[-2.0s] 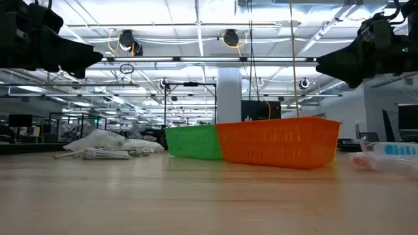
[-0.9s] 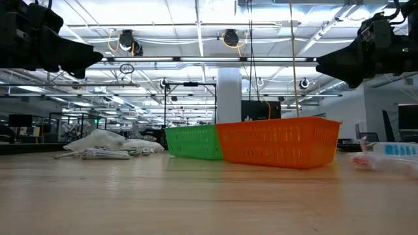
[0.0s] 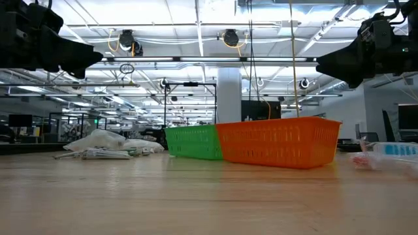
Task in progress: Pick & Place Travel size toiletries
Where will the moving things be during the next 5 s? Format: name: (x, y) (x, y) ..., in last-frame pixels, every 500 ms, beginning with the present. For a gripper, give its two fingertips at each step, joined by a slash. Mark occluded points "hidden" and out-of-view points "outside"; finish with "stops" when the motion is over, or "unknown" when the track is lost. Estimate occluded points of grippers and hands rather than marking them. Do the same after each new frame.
robot's right gripper: (321, 71)/(319, 76) (321, 71)/(319, 76) (321, 71)/(319, 76) (321, 71)/(319, 76) (321, 71)/(319, 76) (321, 71)/(319, 76) (320, 63)/(319, 73) outside outside/(334, 14) (416, 118)/(390, 117) outside/(404, 145)

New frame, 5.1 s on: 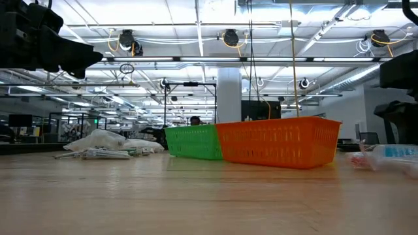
red toothbrush pack: (381, 161) (380, 160) (373, 133) (355, 66) (313, 33) (259, 67) (248, 108) (245, 118) (244, 121) (245, 123) (247, 125)
robot's right gripper: outside/(405, 147) outside/(415, 147) outside (402, 68)/(398, 71) (308, 27)/(308, 28) (271, 75)/(271, 75) (261, 107)/(261, 107) (261, 108)/(260, 108) (262, 109)/(260, 108) (261, 107)/(258, 107) (274, 120)/(272, 118)

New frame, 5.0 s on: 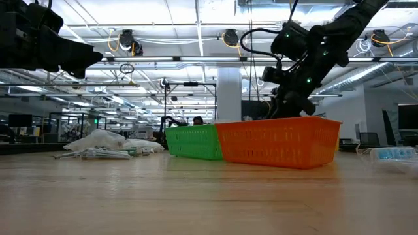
robot's right gripper: (274, 120)/(272, 118) (267, 109)/(266, 106) (259, 113)/(260, 111) (256, 119)/(256, 116) (260, 115)/(257, 113) (263, 117)/(261, 117) (278, 107)/(277, 107) (327, 110)/(327, 110) (317, 129)/(317, 129) (296, 122)/(296, 122) (289, 125)/(289, 125)

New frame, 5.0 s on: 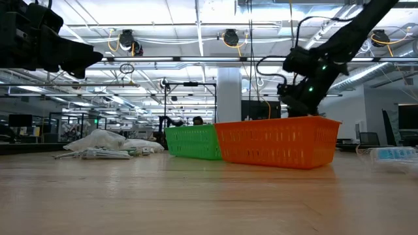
blue toothbrush pack: (401, 158) (401, 158) (401, 158) (401, 158) (401, 158) (401, 158) (401, 158) (402, 158) (406, 159) (404, 140) (392, 93)
robot's right gripper: (289, 125)/(289, 125) (276, 134)/(276, 134) (270, 131)/(270, 131) (300, 88)/(300, 88) (411, 54)/(409, 55) outside outside outside outside outside outside

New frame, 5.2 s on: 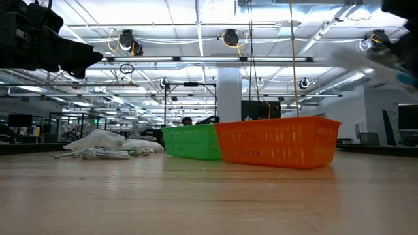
blue toothbrush pack: (388, 74) (282, 44) (236, 89) (238, 103) (239, 116) (240, 128) stops
robot's right gripper: (410, 78)/(407, 79) (297, 51)/(296, 51) (249, 87)/(248, 87) (248, 111)/(248, 111) (252, 120)/(251, 119) (257, 126)/(256, 125) (256, 125)/(254, 124) (259, 97)/(259, 93) (276, 121)/(277, 119) (265, 122)/(266, 121) (260, 114)/(260, 113)

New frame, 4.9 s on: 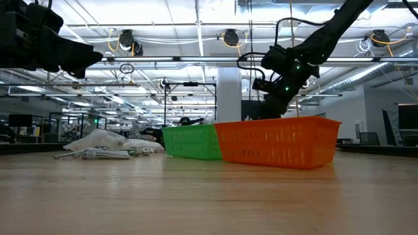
blue toothbrush pack: hidden hidden hidden hidden hidden (414, 142) (362, 89) (273, 64) (244, 106) (241, 124) (241, 126)
robot's right gripper: (262, 119)/(262, 118) (291, 77)/(285, 76) outside/(405, 84) outside outside outside (386, 73)/(382, 74) (271, 60)/(270, 61) (251, 104)/(250, 104) (252, 119)/(251, 119) (250, 121)/(249, 121)

